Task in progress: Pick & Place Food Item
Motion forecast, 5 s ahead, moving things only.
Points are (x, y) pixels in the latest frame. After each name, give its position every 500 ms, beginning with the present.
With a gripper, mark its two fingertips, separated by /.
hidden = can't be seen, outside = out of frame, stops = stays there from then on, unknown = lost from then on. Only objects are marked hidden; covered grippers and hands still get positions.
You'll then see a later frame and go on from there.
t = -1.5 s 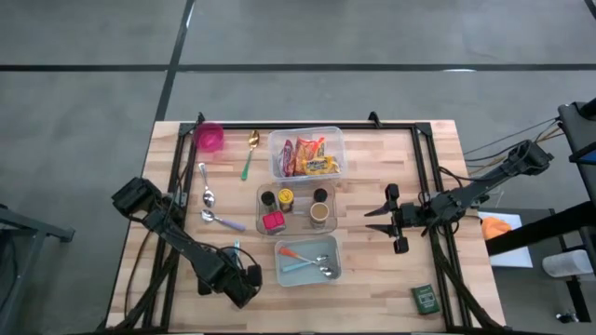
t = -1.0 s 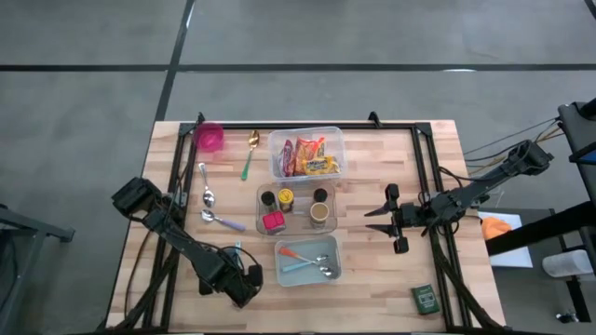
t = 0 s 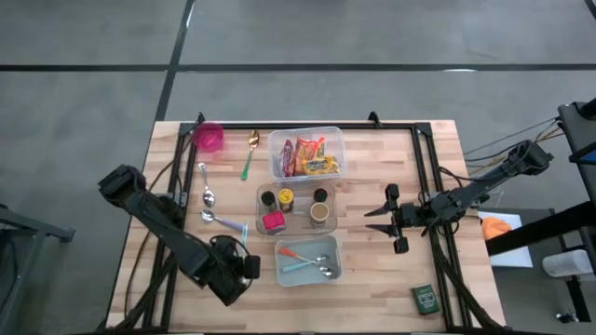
spoon with light blue patterned handle: (239, 254) (265, 251) (291, 248) (304, 253) (307, 257) stops
robot's left gripper: (243, 267)/(244, 267) (260, 253)/(260, 254) (287, 246)/(287, 247) (296, 257)/(296, 257) (297, 260)/(297, 261) (297, 257)/(298, 262) (297, 254)/(300, 266) (298, 248)/(301, 261) (267, 228)/(274, 239) (236, 216)/(245, 226) (222, 218)/(229, 228)

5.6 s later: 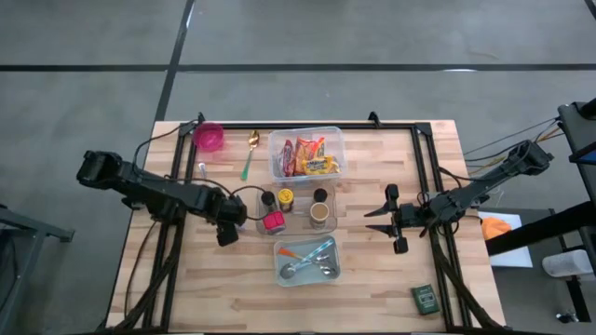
spoon with lavender handle: (223, 220) (223, 220) (224, 221) (226, 226) (228, 232) (231, 237) (234, 241) (237, 251) (258, 252) (291, 254) (302, 255)
robot's left gripper: (227, 215)/(231, 226) (231, 217)/(233, 228) (230, 219)/(233, 230) (233, 224)/(235, 227) (232, 227)/(235, 229) (235, 229)/(237, 231) (243, 231)/(245, 233) (240, 241)/(242, 243) (265, 243)/(266, 246) (299, 245)/(300, 249) (312, 249)/(312, 253)

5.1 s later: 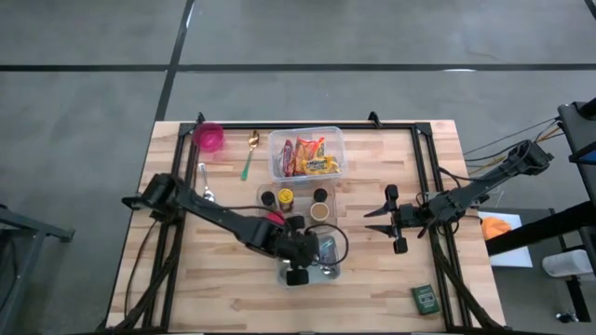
robot's left gripper: (311, 251)/(311, 255) (310, 253)/(310, 257) (309, 249)/(310, 263) (291, 242)/(294, 257) (245, 206)/(256, 214) (208, 190)/(221, 191) (204, 186)/(218, 186) (199, 177)/(212, 176) (201, 185)/(214, 184) (207, 185)/(218, 184) (215, 184)/(215, 184)

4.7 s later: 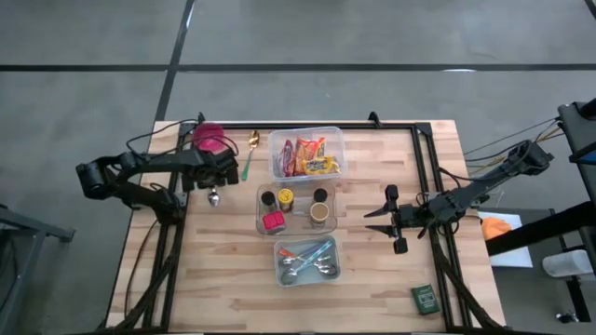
plain silver spoon: (210, 184) (213, 184) (214, 185) (217, 175) (237, 170) (264, 183) (296, 211) (304, 245) (303, 246) (303, 252) (303, 255)
robot's left gripper: (212, 184)/(218, 183) (215, 184)/(215, 184) (214, 184)/(215, 184) (216, 176)/(217, 176) (238, 166)/(239, 166) (263, 182)/(263, 182) (295, 211)/(296, 211) (303, 241)/(303, 241) (303, 243)/(303, 243) (301, 249)/(301, 249) (301, 246)/(302, 252)

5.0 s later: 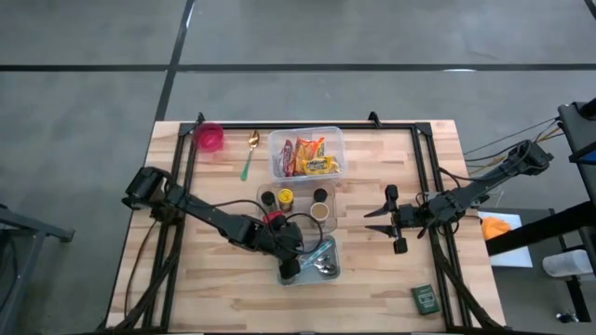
robot's left gripper: (301, 246)/(302, 252) (302, 245)/(304, 255) (278, 209)/(285, 217) (247, 170)/(256, 175) (239, 142)/(248, 145) (242, 139)/(250, 141) (244, 146)/(252, 148) (248, 150)/(255, 153) (250, 152)/(252, 152) (251, 152)/(251, 152) (247, 150)/(247, 150)

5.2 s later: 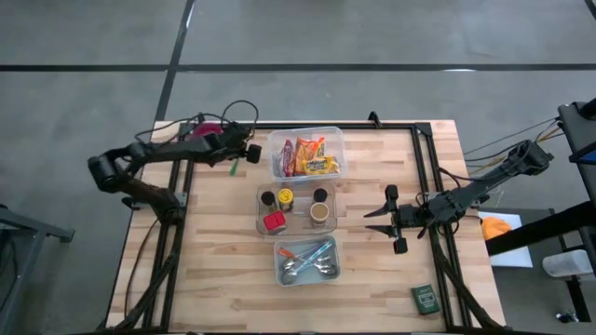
gold spoon with green handle: (241, 150) (249, 162) (258, 179) (268, 211) (286, 237) (304, 256) (309, 259) stops
robot's left gripper: (244, 147)/(244, 147) (241, 148)/(241, 148) (260, 174)/(260, 175) (270, 207)/(270, 207) (287, 237)/(287, 237) (310, 257)/(310, 257) (315, 259)/(315, 259) (314, 257)/(314, 257) (313, 254)/(314, 260) stops

